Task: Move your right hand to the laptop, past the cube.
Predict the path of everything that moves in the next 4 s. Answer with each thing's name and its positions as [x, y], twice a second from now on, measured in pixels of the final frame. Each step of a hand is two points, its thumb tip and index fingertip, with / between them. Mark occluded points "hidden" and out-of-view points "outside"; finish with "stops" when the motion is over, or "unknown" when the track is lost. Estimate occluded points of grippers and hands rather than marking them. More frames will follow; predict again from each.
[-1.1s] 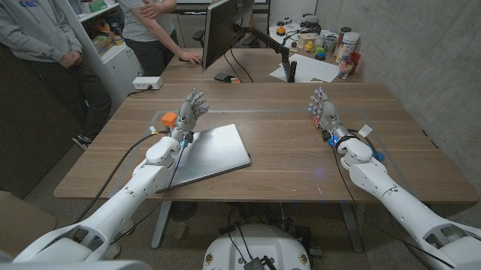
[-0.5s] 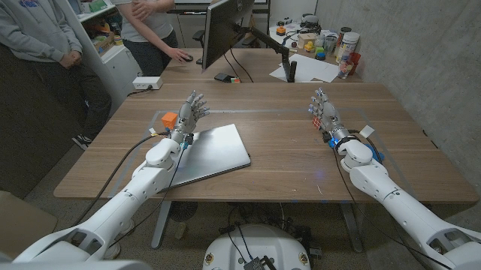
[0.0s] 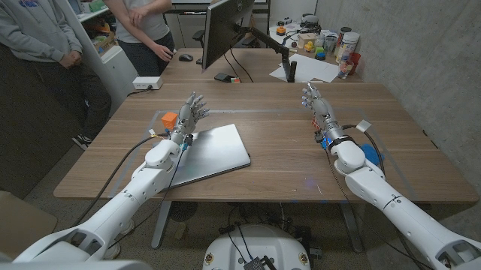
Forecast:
left robot hand: [202, 96]/[195, 92] [201, 97]/[193, 93] [194, 94]/[186, 91] [188, 91]/[180, 89] [185, 91]/[176, 89] stops
right robot hand: [305, 89]/[310, 83] [276, 95]/[282, 87] [246, 104]/[254, 91] [222, 119]/[229, 102] [202, 138]/[207, 118] [190, 151]/[194, 130] stops

